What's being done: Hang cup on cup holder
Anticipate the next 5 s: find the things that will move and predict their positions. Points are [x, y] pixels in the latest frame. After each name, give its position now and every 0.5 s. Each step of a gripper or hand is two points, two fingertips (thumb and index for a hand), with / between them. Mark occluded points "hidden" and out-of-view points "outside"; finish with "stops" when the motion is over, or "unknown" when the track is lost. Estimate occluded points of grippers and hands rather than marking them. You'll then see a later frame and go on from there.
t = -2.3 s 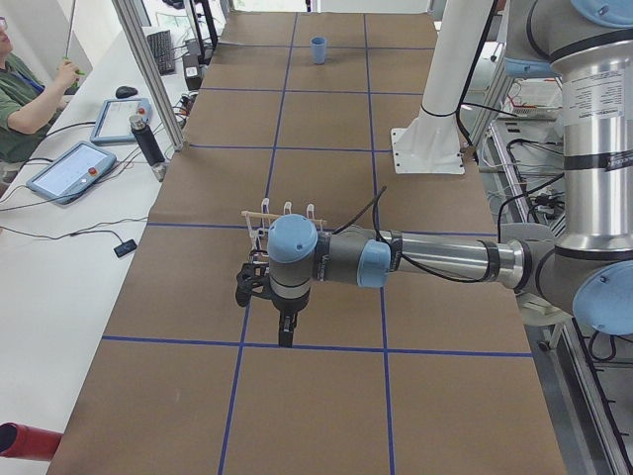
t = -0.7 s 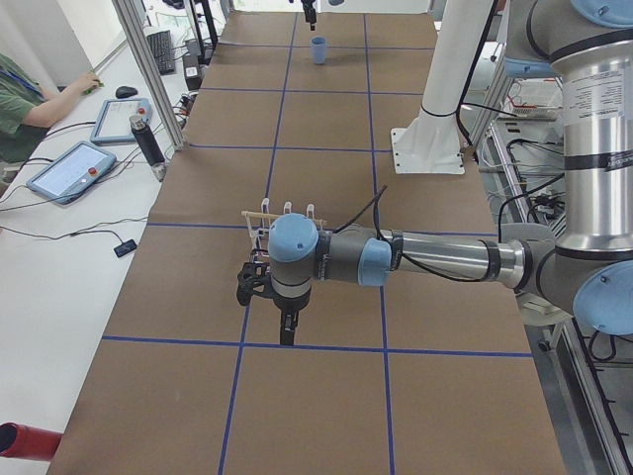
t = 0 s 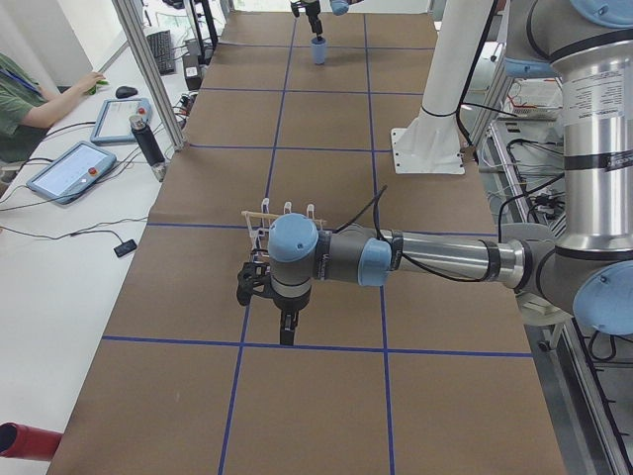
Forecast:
light blue cup: [318, 50] [318, 50] [318, 52] [313, 50] [306, 47] [299, 43] hidden hidden hidden hidden hidden
person's right hand: [97, 75]/[106, 78] [69, 97]/[76, 102] outside outside outside outside outside outside outside outside outside
robot's left gripper: [288, 339]/[293, 304] [288, 339]/[293, 304] [288, 338]/[293, 303] [281, 322]/[289, 289] [279, 281]/[289, 249] [281, 231]/[286, 199] [289, 180]/[292, 149] [299, 118]/[300, 87] [322, 71]/[323, 39] [325, 54]/[325, 22] [333, 50]/[334, 18]
robot's right gripper: [318, 42]/[313, 35] [319, 46]/[315, 41] [316, 46]/[315, 46] [310, 45]/[310, 45] [292, 35]/[292, 35] [294, 39]/[294, 39] [309, 50]/[309, 50] [325, 53]/[324, 54] [335, 48]/[334, 49] [338, 38]/[338, 39] [344, 35]/[344, 36]

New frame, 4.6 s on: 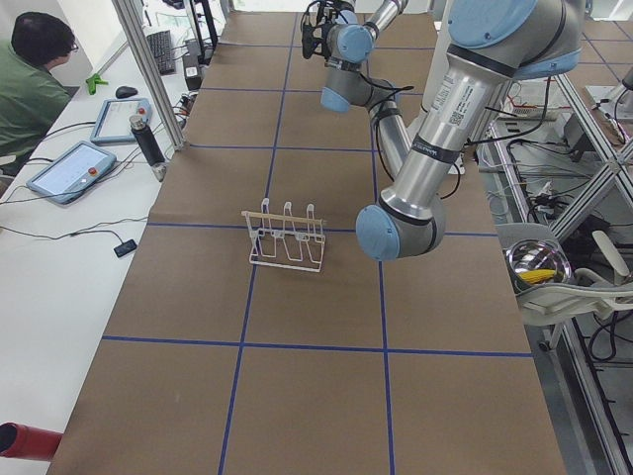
robot's left gripper: [325, 53]/[326, 21] [335, 49]/[335, 18] [341, 49]/[341, 18] [345, 46]/[346, 15] [350, 47]/[350, 16] [352, 41]/[351, 14] [351, 39]/[351, 15] [351, 39]/[350, 16] [351, 40]/[351, 17] [350, 41]/[350, 18] [343, 42]/[343, 19]
robot's right gripper: [340, 37]/[339, 38] [345, 34]/[344, 36] [345, 32]/[344, 34] [346, 34]/[346, 35] [347, 34]/[347, 36] [348, 35]/[347, 37] [348, 35]/[348, 37] [349, 35]/[349, 37] [350, 31]/[348, 39] [351, 19]/[345, 45] [345, 24]/[339, 50]

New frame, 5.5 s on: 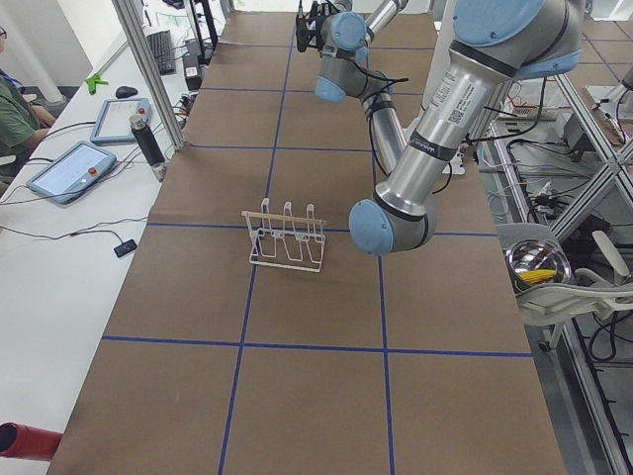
light blue cup: hidden [296, 58] [283, 84] [270, 110] [263, 131] [257, 152] [254, 167] [255, 175] [255, 184] [259, 193] [264, 203]
robot's left gripper: [321, 46]/[321, 22] [294, 70]/[294, 48] [276, 94]/[278, 73] [267, 114]/[271, 97] [261, 128]/[267, 112] [254, 149]/[261, 136] [247, 167]/[255, 154] [246, 179]/[255, 166] [249, 183]/[257, 170] [251, 186]/[259, 173] [254, 191]/[261, 178]
robot's right gripper: [324, 28]/[318, 50] [282, 26]/[278, 38] [261, 25]/[258, 23] [266, 30]/[262, 21] [280, 33]/[277, 24] [290, 37]/[288, 28] stops

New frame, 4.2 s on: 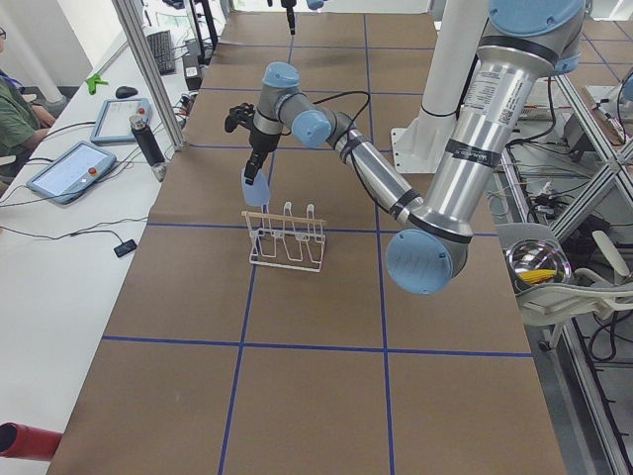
light blue cup: [255, 187] [261, 197] [266, 206] [271, 214] [268, 212] hidden hidden [267, 212] stops
robot's left gripper: [250, 184]/[258, 171] [251, 188]/[259, 175] [256, 195]/[263, 182] [262, 200]/[271, 183] [262, 197]/[272, 177] [253, 216]/[266, 195] [263, 275]/[272, 246] [264, 313]/[269, 281] [277, 335]/[279, 301] [282, 332]/[283, 298] [282, 333]/[283, 298]
robot's right gripper: [292, 36]/[291, 28] [292, 36]/[291, 28] [292, 36]/[290, 28] [292, 36]/[290, 28] [291, 36]/[289, 28] [296, 33]/[294, 26] [298, 25]/[297, 18] [298, 19]/[299, 12] [299, 16]/[300, 9] [300, 12]/[302, 5] [300, 11]/[303, 3]

